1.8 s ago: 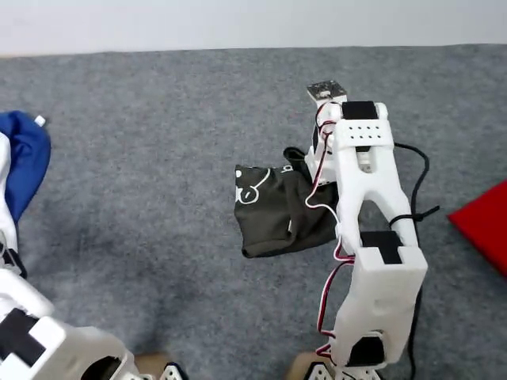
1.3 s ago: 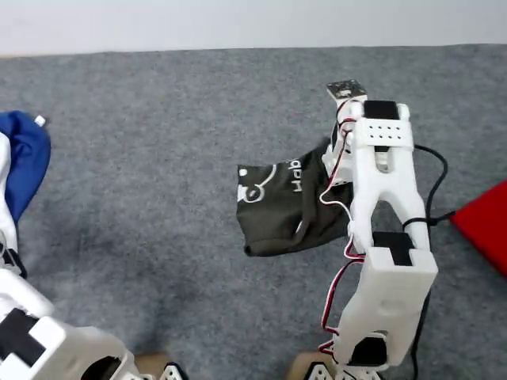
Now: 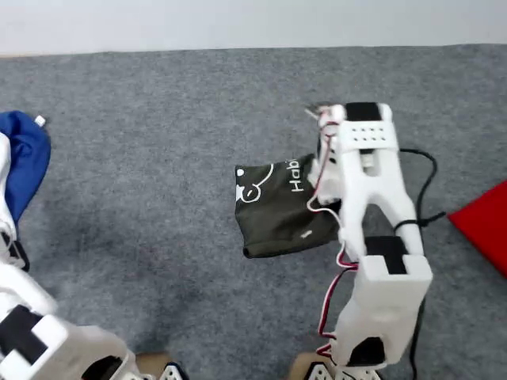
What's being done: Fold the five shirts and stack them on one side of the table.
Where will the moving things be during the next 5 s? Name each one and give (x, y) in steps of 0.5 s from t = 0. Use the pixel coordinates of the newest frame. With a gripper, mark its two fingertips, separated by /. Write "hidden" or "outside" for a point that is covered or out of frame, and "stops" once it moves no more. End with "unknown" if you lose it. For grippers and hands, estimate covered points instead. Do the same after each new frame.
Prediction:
left gripper: (2, 253)/(14, 259) (2, 248)/(17, 253) (2, 248)/(17, 253) (2, 245)/(15, 250) (2, 243)/(14, 248) (2, 243)/(13, 247) (2, 243)/(13, 248) (2, 243)/(13, 248) (2, 243)/(13, 248) (2, 243)/(13, 248) (5, 241)/(18, 244)
right gripper: (334, 186)/(345, 182) (344, 203)/(356, 199) (318, 214)/(332, 208) (292, 202)/(303, 197) (266, 191)/(274, 186) (247, 183)/(254, 179) (244, 204)/(253, 199) (255, 226)/(263, 221) (259, 203)/(267, 199) (263, 180)/(271, 177) (286, 170)/(294, 167)

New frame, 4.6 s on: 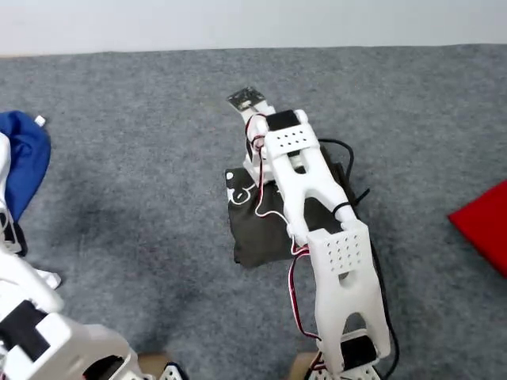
dark green printed shirt: (290, 206) (291, 205) (292, 203) (294, 203) (295, 203) (297, 203) (296, 203) (295, 203) (294, 204) (291, 207) (299, 188)
left gripper: (2, 243)/(13, 248) (6, 240)/(19, 244) (11, 238)/(25, 239) (14, 237)/(29, 237) (14, 238)/(29, 239) (14, 240)/(29, 241) (14, 240)/(29, 241) (14, 240)/(29, 241) (15, 240)/(29, 241) (17, 244)/(31, 244) (21, 251)/(35, 252)
right gripper: (264, 176)/(272, 173) (291, 168)/(299, 166) (319, 161)/(327, 160) (337, 165)/(346, 165) (343, 189)/(352, 189) (349, 212)/(357, 213) (344, 190)/(359, 191) (340, 194)/(357, 195) (338, 203)/(349, 203) (335, 208)/(342, 207) (343, 183)/(350, 180)

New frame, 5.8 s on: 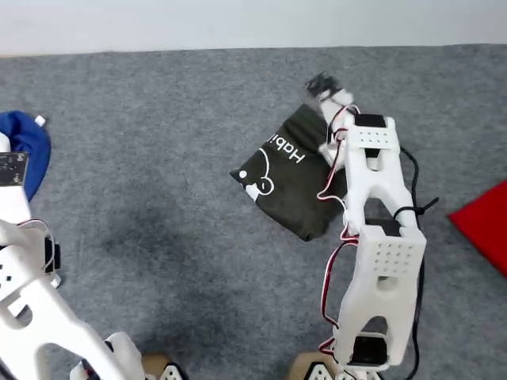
dark green printed shirt: (306, 172) (306, 172) (306, 172) (306, 172) (305, 169) (304, 166) (349, 163) (411, 169) (466, 185) (489, 180) (496, 194)
left gripper: (25, 259)/(39, 260) (25, 259)/(39, 260) (30, 261)/(44, 261) (34, 262)/(48, 263) (34, 262)/(48, 263) (34, 262)/(48, 263) (35, 263)/(49, 264) (37, 266)/(51, 267) stops
right gripper: (341, 165)/(353, 158) (330, 146)/(349, 146) (321, 155)/(345, 161) (312, 161)/(340, 171) (312, 166)/(331, 172) (317, 165)/(326, 168) (365, 161)/(372, 163) (430, 164)/(437, 167) (483, 181)/(489, 184) (500, 169)/(505, 173) outside

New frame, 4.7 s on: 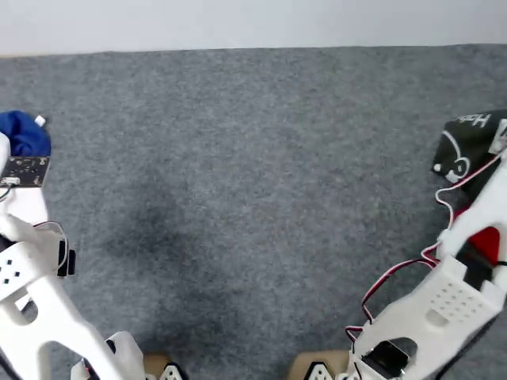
dark green printed shirt: (491, 173) (499, 208) (505, 236) (505, 235) (505, 234) (505, 234) (505, 234) (505, 233) stops
left gripper: (38, 268)/(52, 269) (38, 268)/(52, 269) (38, 268)/(52, 269) (38, 268)/(52, 269) (38, 268)/(52, 269) (38, 268)/(52, 269) (41, 272)/(55, 273) (43, 275)/(58, 276) stops
right gripper: (500, 154)/(505, 158) outside outside outside (491, 226)/(502, 233) (465, 210)/(479, 219) (470, 207)/(485, 216) outside outside outside outside

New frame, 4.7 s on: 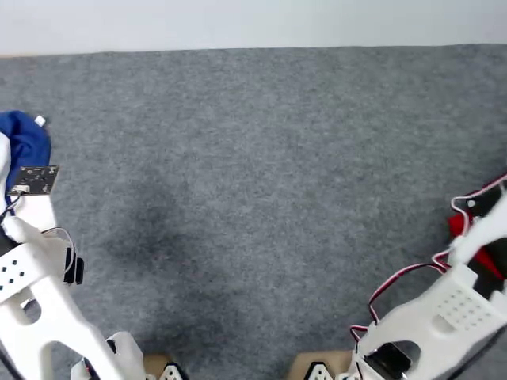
white printed shirt: (6, 226) (6, 226) (6, 226) (6, 226) (6, 226) (6, 226) (6, 226) (6, 226) (6, 226) (14, 222) (31, 212)
left gripper: (46, 277)/(60, 278) (46, 277)/(60, 278) (46, 277)/(60, 278) (46, 277)/(60, 278) (43, 274)/(57, 275) (35, 263)/(49, 264) (13, 245)/(24, 247) outside outside outside (21, 177)/(27, 178)
right gripper: outside outside outside outside (490, 166)/(504, 173) (453, 187)/(469, 193) (417, 218)/(434, 224) (402, 246)/(419, 251) (398, 256)/(414, 262) stops

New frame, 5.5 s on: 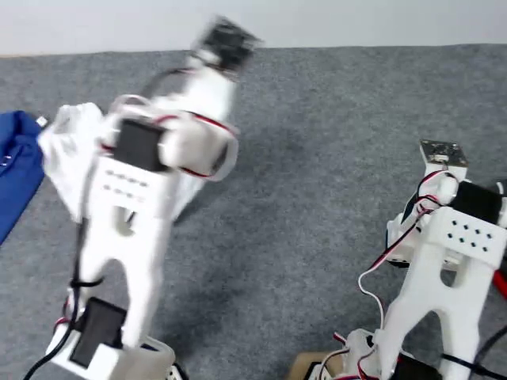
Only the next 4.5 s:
white printed shirt: (123, 165) (173, 180) (184, 184) (190, 187) (190, 187) (190, 186) (190, 182) (187, 178) stops
left gripper: (189, 152)/(194, 155) (239, 169)/(245, 173) (181, 174)/(198, 184) (146, 193)/(170, 208) (134, 221)/(157, 237) (115, 224)/(131, 236) (104, 199)/(110, 204) (80, 184)/(86, 188) (78, 183)/(84, 188) (75, 185)/(82, 190)
right gripper: (398, 256)/(414, 262) (398, 256)/(414, 262) (398, 256)/(414, 262) (398, 256)/(414, 262) (398, 256)/(414, 262) (397, 256)/(414, 261) (371, 249)/(389, 248) (286, 228)/(305, 219) (211, 232)/(226, 220) (214, 207)/(226, 197)

